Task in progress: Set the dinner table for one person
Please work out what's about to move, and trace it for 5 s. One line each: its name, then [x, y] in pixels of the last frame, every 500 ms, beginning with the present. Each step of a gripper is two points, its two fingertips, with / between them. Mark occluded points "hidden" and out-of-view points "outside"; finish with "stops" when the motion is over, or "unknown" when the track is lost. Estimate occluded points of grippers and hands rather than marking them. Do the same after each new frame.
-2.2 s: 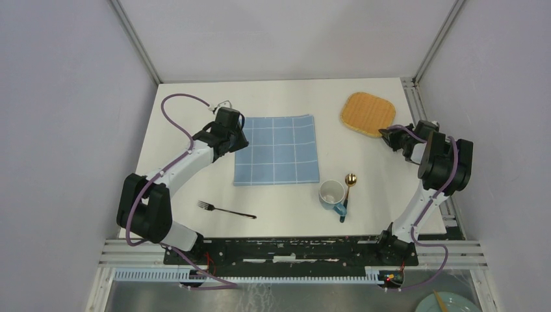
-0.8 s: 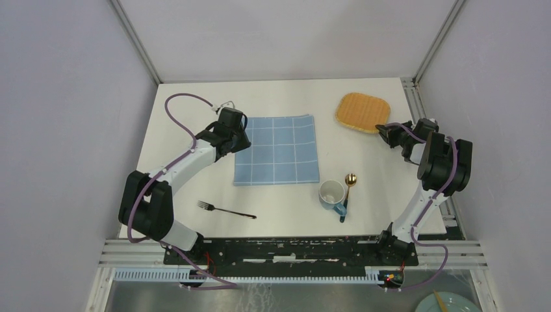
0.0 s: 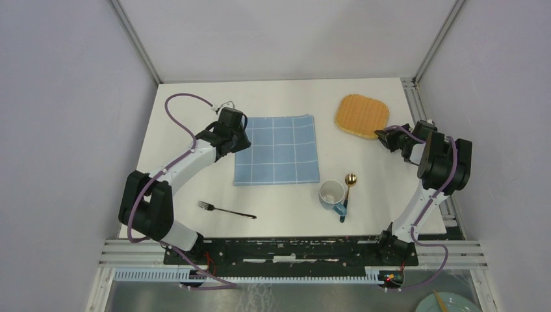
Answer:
orange woven plate: [362, 116] [362, 116] [357, 112] [356, 109] [355, 109] [355, 109] [354, 110] [352, 114] [348, 118] [344, 125] [343, 127]
robot's left gripper: [244, 144]/[248, 143] [244, 145]/[248, 143] [243, 144]/[248, 143] [243, 144]/[248, 143] [243, 144]/[248, 143] [243, 144]/[248, 143] [247, 141]/[251, 140] [274, 117]/[278, 116] [287, 114]/[291, 114] [294, 113]/[299, 113] [310, 124]/[314, 125]
robot's right gripper: [376, 133]/[376, 134] [376, 127]/[377, 133] [372, 122]/[373, 128] [370, 124]/[370, 124] [369, 124]/[369, 124] [371, 118]/[371, 118] [370, 121]/[370, 121] [369, 125]/[369, 126] [364, 130]/[365, 130] [362, 138]/[362, 138] [362, 139]/[362, 139]

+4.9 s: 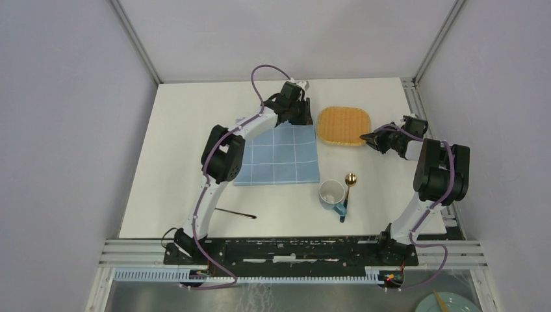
orange woven plate: [343, 127] [343, 128] [343, 128] [341, 127] [339, 125] [338, 123] [338, 122] [336, 122] [334, 122] [333, 121] [332, 117]
robot's left gripper: [309, 123]/[313, 123] [315, 125]/[319, 126] [318, 129]/[322, 130] [318, 129]/[320, 129] [316, 127]/[318, 127] [314, 127]/[316, 127] [315, 124]/[317, 124] [312, 127]/[321, 128] [307, 122]/[317, 123] [285, 96]/[295, 95] [274, 100]/[284, 99]
robot's right gripper: [362, 138]/[362, 139] [361, 140]/[361, 140] [361, 140]/[361, 141] [359, 141]/[359, 141] [356, 138]/[356, 139] [347, 132]/[348, 135] [346, 131]/[346, 132] [344, 130]/[345, 132] [342, 130]/[343, 132] [342, 129]/[343, 131] [344, 122]/[344, 123]

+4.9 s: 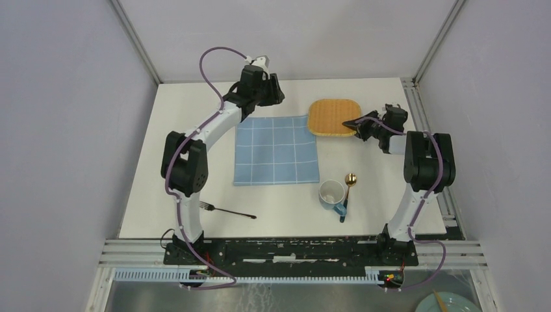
orange woven plate: [334, 117] [323, 118] [310, 124] [294, 140] [287, 147] [286, 147] [285, 148] [283, 144] [287, 140] [289, 138] [287, 142]
robot's left gripper: [274, 98]/[284, 96] [269, 100]/[280, 99] [262, 100]/[272, 98] [259, 101]/[270, 99] stops
robot's right gripper: [344, 124]/[344, 125] [341, 117]/[341, 118] [321, 129]/[321, 130] [303, 145]/[304, 146] [297, 154]/[298, 155] [295, 152]/[295, 153] [294, 153]/[295, 154] [293, 148]/[293, 149] [297, 146]/[298, 147] [298, 143]/[299, 144] [296, 148]/[297, 149]

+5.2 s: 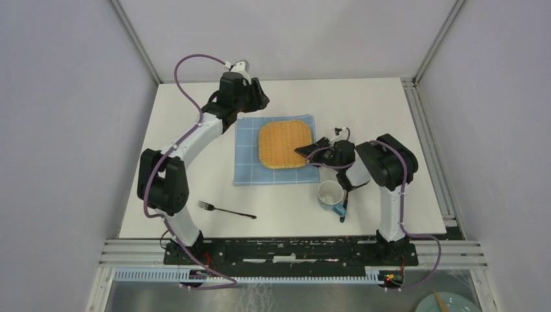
orange woven plate: [286, 145] [284, 151] [282, 154] [280, 156] [280, 158] [279, 156] [278, 152] [276, 149] stops
robot's right gripper: [295, 150]/[296, 151] [294, 156]/[294, 157] [291, 160]/[292, 160] [290, 161]/[290, 162] [290, 164]/[290, 165] [285, 156]/[286, 157] [285, 157]/[285, 157] [286, 155]/[286, 156] [287, 155]/[287, 155] stops

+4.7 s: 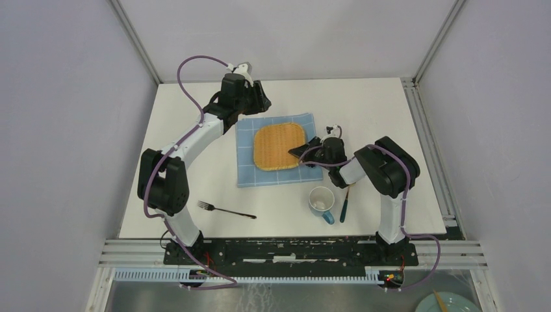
robot's left gripper: [260, 105]/[271, 103] [260, 105]/[271, 104] [260, 107]/[271, 105] [261, 107]/[272, 105] [261, 107]/[272, 105] [261, 107]/[272, 106] [261, 107]/[272, 106] [261, 107]/[272, 106] [255, 109]/[265, 108] [246, 123]/[256, 120] [248, 126]/[257, 124]
robot's right gripper: [290, 151]/[290, 152] [288, 152]/[288, 152] [287, 151]/[289, 153] [290, 149]/[293, 152] [293, 151]/[296, 153] [297, 154]/[300, 157] [300, 155]/[303, 158] [308, 144]/[311, 147] [327, 118]/[332, 120] [345, 162]/[351, 164] [349, 195]/[354, 195]

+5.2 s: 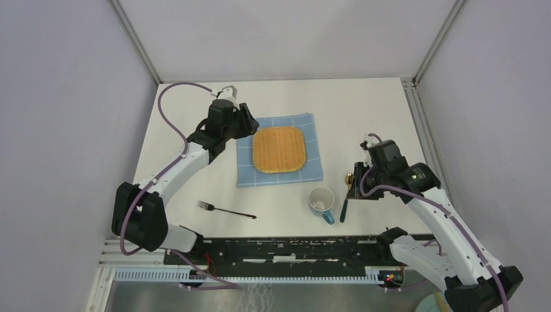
blue and white mug: [322, 203] [322, 203] [322, 203] [322, 203] [321, 203] [320, 203] [318, 201] [317, 184] [315, 154] [311, 127] [309, 116]
robot's right gripper: [347, 196]/[352, 196] [335, 185]/[341, 185] [330, 193]/[336, 192] [330, 201]/[336, 200] [328, 202]/[333, 201] [327, 201]/[331, 200] [328, 200]/[328, 200] [326, 181]/[326, 181] [326, 152]/[326, 152] [320, 123]/[320, 123] [318, 111]/[318, 111]

